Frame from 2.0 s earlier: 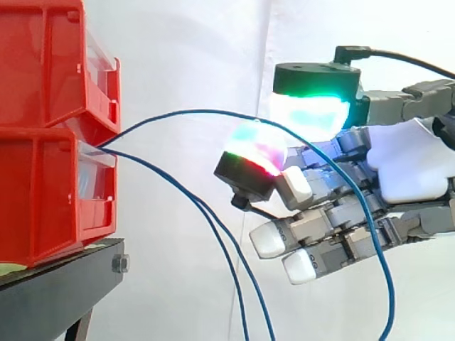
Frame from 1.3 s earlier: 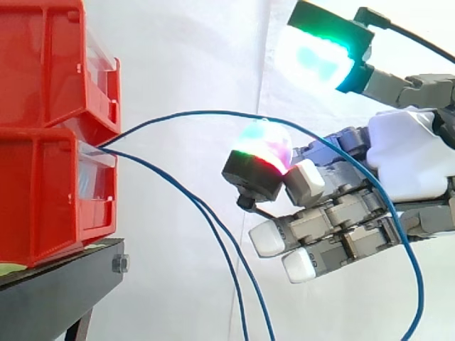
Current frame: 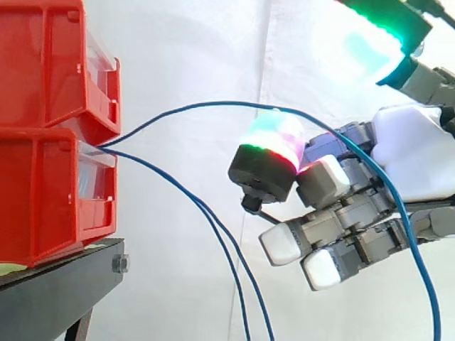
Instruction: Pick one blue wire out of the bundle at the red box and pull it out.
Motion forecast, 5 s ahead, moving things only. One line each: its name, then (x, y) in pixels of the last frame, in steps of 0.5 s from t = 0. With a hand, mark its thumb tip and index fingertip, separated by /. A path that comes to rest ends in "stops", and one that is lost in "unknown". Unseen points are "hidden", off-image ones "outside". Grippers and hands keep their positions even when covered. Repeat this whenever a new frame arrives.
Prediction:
blue wire: (317, 123) (326, 111) (333, 98) (325, 90) (308, 88) (310, 89) (324, 89) (313, 85) (301, 82) (299, 80) (311, 85)
robot hand with glowing fingertips: (321, 35)/(279, 115) (323, 65)/(290, 104) (311, 62)/(292, 93) (305, 56)/(293, 86) (305, 67)/(294, 85) (296, 64)/(294, 84) (282, 42)/(292, 86) (302, 60)/(292, 83) (308, 70)/(291, 81) (295, 62)/(289, 81) (278, 48)/(286, 83)

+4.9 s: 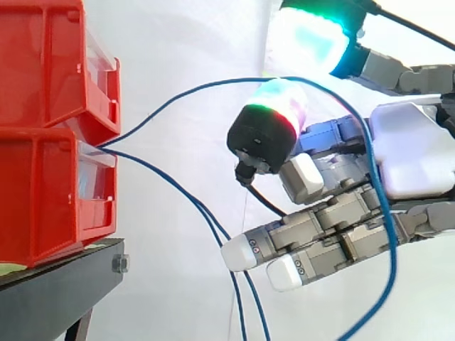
blue wire: (313, 84) (304, 92) (305, 87) (305, 94) (306, 93) (301, 76) (300, 76) (298, 73) (296, 67) (297, 68) (298, 74)
robot hand with glowing fingertips: (274, 41)/(286, 83) (294, 74)/(284, 83) (281, 72)/(282, 84) (290, 21)/(281, 90) (308, 26)/(282, 90) (308, 65)/(296, 78) (305, 63)/(295, 77) (301, 59)/(293, 74) (296, 52)/(289, 68) (296, 52)/(289, 69) (299, 60)/(293, 76)

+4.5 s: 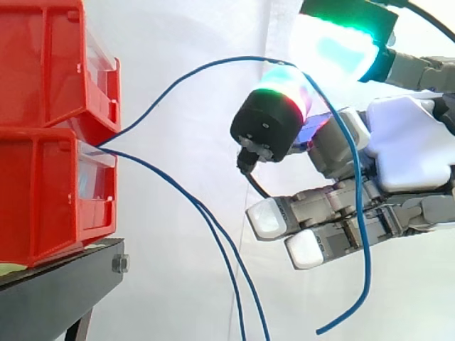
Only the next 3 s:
blue wire: (297, 68) (298, 74) (298, 79) (302, 90) (309, 105) (314, 117) (314, 117)
robot hand with glowing fingertips: (296, 52)/(289, 69) (299, 60)/(293, 76) (301, 68)/(296, 83) (316, 84)/(312, 99) (341, 106)/(337, 120) (361, 124)/(358, 137) (362, 123)/(358, 137)

